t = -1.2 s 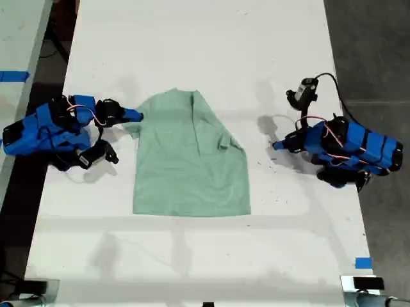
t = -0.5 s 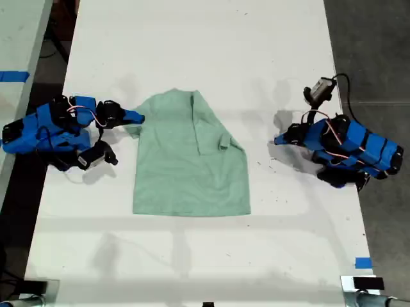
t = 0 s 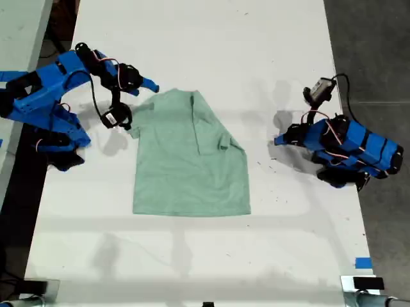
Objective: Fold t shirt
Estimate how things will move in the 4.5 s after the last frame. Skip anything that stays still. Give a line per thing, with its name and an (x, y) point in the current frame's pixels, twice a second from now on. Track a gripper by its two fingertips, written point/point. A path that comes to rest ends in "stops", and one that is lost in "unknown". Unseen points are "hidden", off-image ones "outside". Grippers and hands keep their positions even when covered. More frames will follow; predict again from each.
green t-shirt: (186, 157) (186, 157) (186, 157) (186, 158) (190, 162) stops
robot's left gripper: (146, 85)/(158, 83) (135, 103)/(145, 98) (133, 107)/(142, 105) (139, 116)/(139, 116) (169, 105)/(169, 105) (197, 129)/(209, 131) (156, 80)/(157, 79) (148, 120)/(148, 120) (140, 115)/(142, 113) (140, 119)/(141, 118)

